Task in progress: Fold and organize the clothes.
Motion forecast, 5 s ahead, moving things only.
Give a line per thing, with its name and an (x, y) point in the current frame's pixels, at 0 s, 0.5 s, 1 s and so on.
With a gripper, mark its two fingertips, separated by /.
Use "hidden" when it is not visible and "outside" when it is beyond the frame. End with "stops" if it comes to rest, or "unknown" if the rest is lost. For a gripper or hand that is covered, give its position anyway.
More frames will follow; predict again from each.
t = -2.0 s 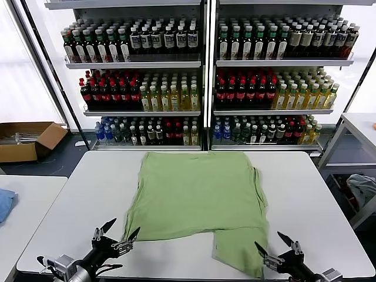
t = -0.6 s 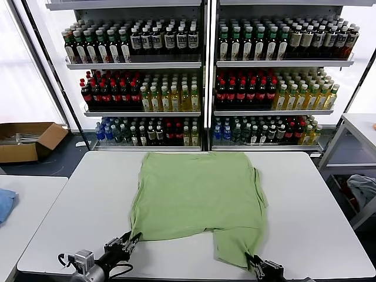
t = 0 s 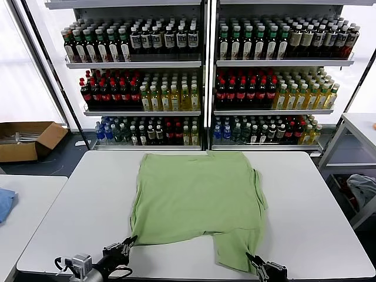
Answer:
green polo shirt: (199, 203) (198, 210) (197, 199) (198, 189) (197, 189) (197, 189) (197, 189) (196, 193) (192, 211) (190, 220) (190, 223)
robot's left gripper: (136, 235)/(137, 235) (132, 236)/(133, 236) (130, 213)/(132, 213) (131, 195)/(133, 196) (122, 194)/(133, 194) (121, 207)/(140, 207) (128, 210)/(137, 210) (130, 215)/(132, 215) (121, 233)/(122, 233) (106, 249)/(112, 250) (89, 229)/(110, 235)
robot's right gripper: (249, 255)/(247, 256) (249, 253)/(247, 254) (255, 211)/(253, 211) (246, 188)/(244, 188) (253, 186)/(241, 188) (262, 210)/(243, 214) (257, 217)/(249, 219) (254, 223)/(252, 224) (256, 244)/(254, 245) (270, 244)/(258, 248) (277, 205)/(256, 212)

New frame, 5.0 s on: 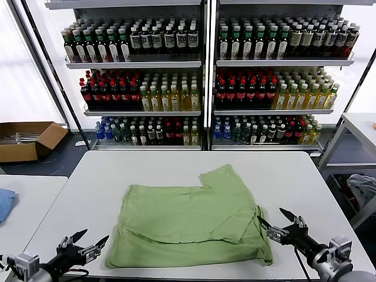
green polo shirt: (190, 223) (190, 223) (190, 223) (190, 223) (190, 223) (189, 223) (187, 221) (187, 224) (188, 232) (189, 237) (189, 237)
robot's left gripper: (89, 229)/(110, 235) (103, 201)/(122, 209) (118, 185)/(135, 191) (126, 181)/(142, 186) (131, 186)/(142, 190) (136, 190)/(137, 190) (133, 182)/(134, 182) (127, 183)/(128, 184) (124, 211)/(126, 211) (113, 218)/(122, 221) (97, 222)/(120, 222)
robot's right gripper: (277, 205)/(256, 212) (263, 180)/(245, 186) (248, 169)/(232, 174) (238, 170)/(223, 175) (229, 175)/(222, 177) (225, 172)/(224, 172) (227, 166)/(226, 166) (238, 182)/(237, 182) (245, 217)/(244, 217) (275, 212)/(265, 214) (315, 206)/(292, 209)

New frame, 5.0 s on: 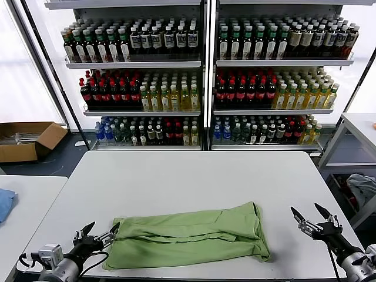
green polo shirt: (189, 237) (189, 237) (188, 237) (188, 237) (163, 232) (118, 222) (106, 220) (117, 223) (128, 226) (132, 228) (131, 228)
robot's left gripper: (97, 222)/(120, 222) (102, 238)/(126, 232) (116, 243)/(130, 239) (124, 240)/(126, 239) (92, 218)/(94, 218) (38, 189)/(40, 188) (67, 181)/(69, 181) (109, 192)/(111, 192) (139, 208)/(141, 208) (155, 225)/(168, 223) (128, 208)/(149, 205)
robot's right gripper: (315, 206)/(292, 209) (324, 208)/(299, 210) (324, 208)/(300, 210) (326, 206)/(302, 208) (325, 203)/(301, 205) (326, 204)/(301, 206) (325, 205)/(301, 207) (323, 208)/(299, 209) (319, 209)/(295, 210) (319, 209)/(295, 211) (316, 211)/(292, 213)

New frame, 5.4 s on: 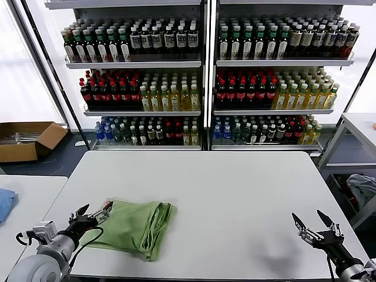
green polo shirt: (130, 228) (130, 228) (135, 228) (102, 226) (70, 224) (48, 218) (83, 222) (133, 228) (149, 231) stops
robot's left gripper: (92, 204)/(114, 201) (91, 213)/(113, 209) (104, 218)/(119, 215) (107, 217)/(110, 217) (52, 214)/(54, 213) (6, 193)/(9, 192) (93, 208)/(96, 207) (158, 215)/(161, 215) (167, 210)/(181, 207) (132, 198)/(153, 192) (120, 200)/(141, 191)
robot's right gripper: (315, 212)/(292, 215) (316, 211)/(292, 213) (318, 211)/(294, 213) (319, 210)/(295, 212) (319, 209)/(296, 210) (320, 210)/(296, 211) (319, 210)/(296, 212) (313, 212)/(290, 214) (273, 214)/(251, 219) (204, 231)/(184, 240) (179, 240)/(167, 247)

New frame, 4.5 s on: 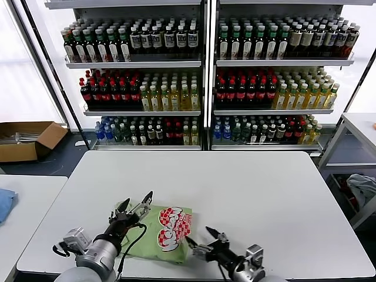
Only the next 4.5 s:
green polo shirt: (149, 231) (148, 231) (154, 233) (192, 228) (198, 227) stops
robot's left gripper: (132, 198)/(153, 192) (120, 200)/(141, 191) (115, 201)/(138, 192) (116, 203)/(138, 194) (117, 203)/(139, 194) (118, 205)/(140, 196) (119, 205)/(141, 196) (118, 206)/(140, 197) (117, 204)/(139, 195) (108, 196)/(132, 190)
robot's right gripper: (204, 231)/(184, 240) (179, 240)/(167, 247) (190, 238)/(188, 239) (229, 227)/(226, 229) (247, 215)/(231, 222) (227, 207)/(207, 215) (223, 216)/(203, 223) (209, 210)/(188, 219) (211, 208)/(189, 217) (252, 182)/(229, 188)

